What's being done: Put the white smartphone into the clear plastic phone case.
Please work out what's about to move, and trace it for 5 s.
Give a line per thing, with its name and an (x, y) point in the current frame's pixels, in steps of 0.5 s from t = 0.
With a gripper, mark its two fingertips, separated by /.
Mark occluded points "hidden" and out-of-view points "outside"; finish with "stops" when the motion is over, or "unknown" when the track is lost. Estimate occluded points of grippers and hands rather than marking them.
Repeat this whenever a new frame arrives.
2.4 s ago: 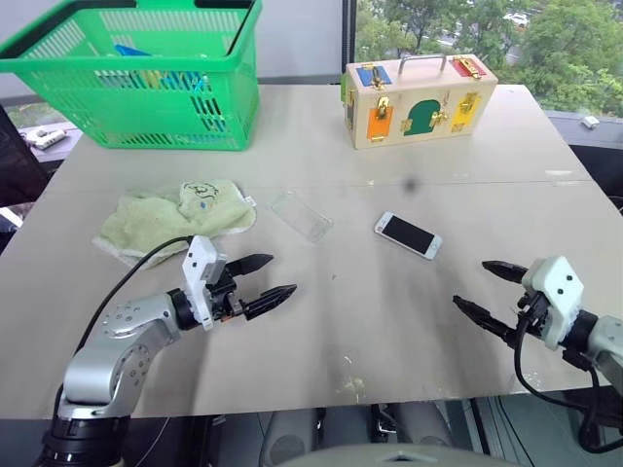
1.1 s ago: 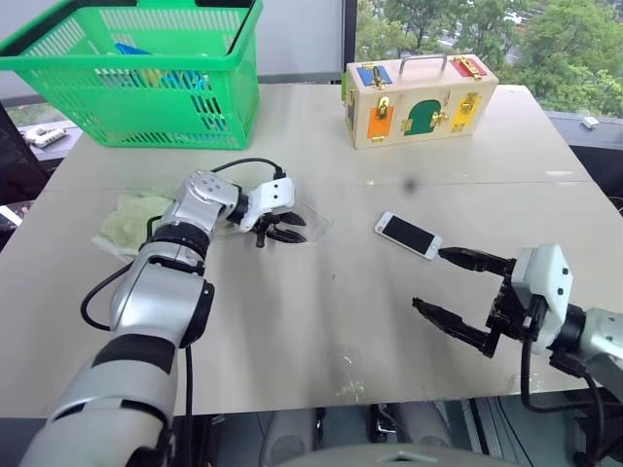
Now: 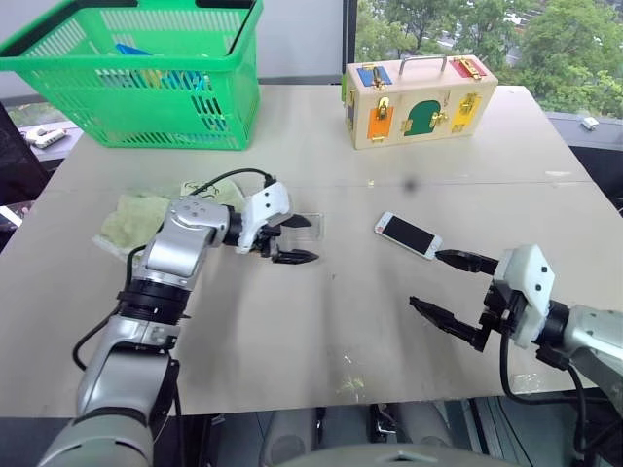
white smartphone: (408, 235) (408, 235) (408, 235) (408, 235) (408, 235) (408, 237) (407, 238) (403, 241) (337, 263) (337, 273) (336, 277)
clear plastic phone case: (291, 227) (293, 224) (302, 238) (313, 256) (323, 274) (324, 274) (324, 274) (324, 276) (318, 276) (317, 280) (315, 285)
left gripper: (312, 225)/(319, 257) (296, 234)/(298, 242) (301, 240)/(304, 254) (309, 246)/(313, 274) (316, 253)/(323, 294) (301, 245)/(313, 288) (292, 240)/(308, 284) (274, 249)/(293, 287) (247, 277)/(261, 315) (244, 283)/(259, 322) (245, 273)/(261, 311)
right gripper: (435, 254)/(409, 299) (434, 254)/(408, 301) (434, 248)/(407, 290) (434, 240)/(406, 276) (433, 233)/(405, 262) (420, 226)/(398, 253) (412, 228)/(397, 249) (409, 231)/(395, 252) (342, 249)/(337, 278) (341, 259)/(343, 287) (339, 253)/(341, 283)

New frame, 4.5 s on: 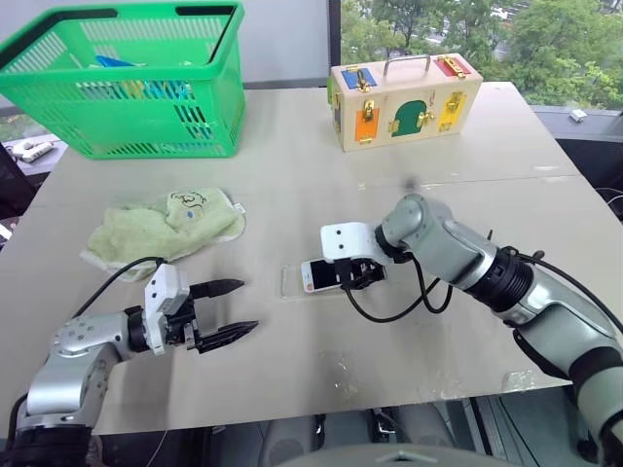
white smartphone: (337, 273) (336, 277) (336, 278) (336, 278) (324, 281) (339, 281) (368, 276) (379, 272) stops
clear plastic phone case: (317, 280) (315, 285) (314, 287) (314, 287) (316, 288) (335, 287) (364, 281) (376, 276) stops
left gripper: (244, 283)/(259, 322) (245, 273)/(261, 311) (256, 277)/(264, 293) (267, 280)/(267, 283) (274, 287)/(274, 290) (295, 293)/(295, 296) (325, 289)/(325, 292) (331, 281)/(331, 283) (323, 271)/(323, 274) stops
right gripper: (341, 259)/(343, 287) (339, 253)/(341, 283) (355, 247)/(353, 272) (370, 258)/(368, 266) (359, 275)/(358, 279) (377, 281)/(376, 285) (388, 266)/(388, 270) (377, 257)/(377, 261) (359, 266)/(359, 269) (361, 270)/(361, 274) (360, 278)/(360, 282)

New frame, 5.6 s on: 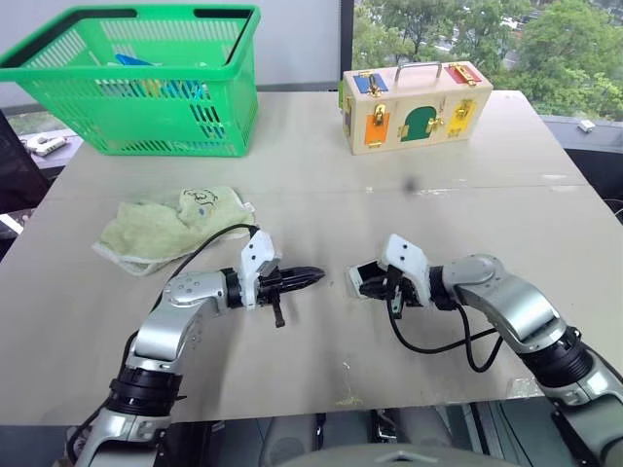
white smartphone: (385, 273) (385, 273) (387, 273) (386, 273) (381, 274) (376, 276) (367, 280) (360, 280) (358, 280) (369, 272) (381, 266)
clear plastic phone case: (382, 276) (382, 276) (383, 276) (382, 276) (377, 277) (372, 279) (366, 282) (360, 282) (358, 282) (369, 274) (381, 268)
left gripper: (325, 271)/(325, 274) (327, 272)/(327, 275) (330, 273)/(330, 276) (332, 276)/(332, 278) (337, 277)/(337, 280) (342, 278)/(342, 281) (336, 279)/(336, 282) (325, 282)/(325, 285) (321, 282)/(321, 285) (334, 279)/(334, 282) (346, 278)/(346, 281)
right gripper: (359, 287)/(359, 291) (362, 278)/(362, 282) (361, 273)/(361, 277) (364, 270)/(364, 274) (385, 270)/(385, 273) (407, 270)/(407, 273) (403, 278)/(403, 281) (397, 279)/(397, 282) (393, 279)/(393, 282) (403, 267)/(403, 270) (413, 256)/(413, 259)

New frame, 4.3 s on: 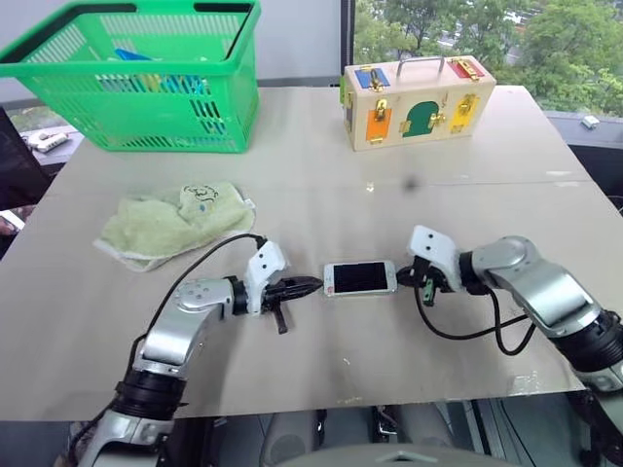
white smartphone: (360, 277) (383, 265) (378, 268) (378, 268) (378, 268) (376, 267) stops
clear plastic phone case: (360, 279) (383, 267) (378, 270) (378, 270) (378, 270) (376, 269) stops
left gripper: (323, 281)/(323, 284) (349, 276)/(349, 279) (342, 280)/(342, 283) (338, 282)/(338, 285) (341, 282)/(341, 285) (343, 282)/(343, 285) (337, 274)/(337, 277) (354, 262)/(354, 265) (351, 267)/(351, 270) (340, 276)/(340, 279) (338, 279)/(338, 282)
right gripper: (395, 275)/(395, 278) (415, 254)/(415, 257) (412, 260)/(412, 263) (418, 256)/(418, 259) (410, 253)/(410, 256) (408, 253)/(408, 256) (399, 255)/(399, 258) (411, 240)/(411, 244) (412, 240)/(412, 244) (408, 245)/(408, 248) (405, 248)/(405, 252)

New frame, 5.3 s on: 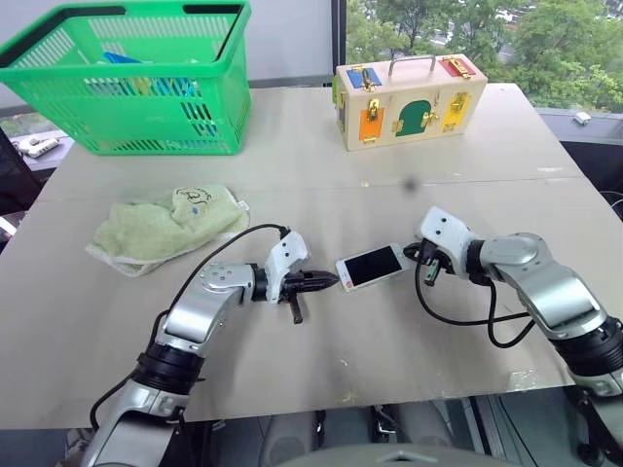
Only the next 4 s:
left gripper: (340, 277)/(340, 280) (353, 265)/(353, 268) (367, 255)/(367, 258) (366, 266)/(366, 269) (369, 272)/(369, 275) (370, 275)/(370, 278) (368, 269)/(369, 272) (361, 242)/(363, 246) (299, 224)/(326, 248)
right gripper: (403, 249)/(403, 253) (400, 245)/(400, 249) (395, 242)/(395, 246) (389, 250)/(389, 253) (390, 255)/(390, 258) (392, 260)/(392, 264) (398, 258)/(396, 264) (410, 218)/(399, 232) (465, 235)/(439, 270)

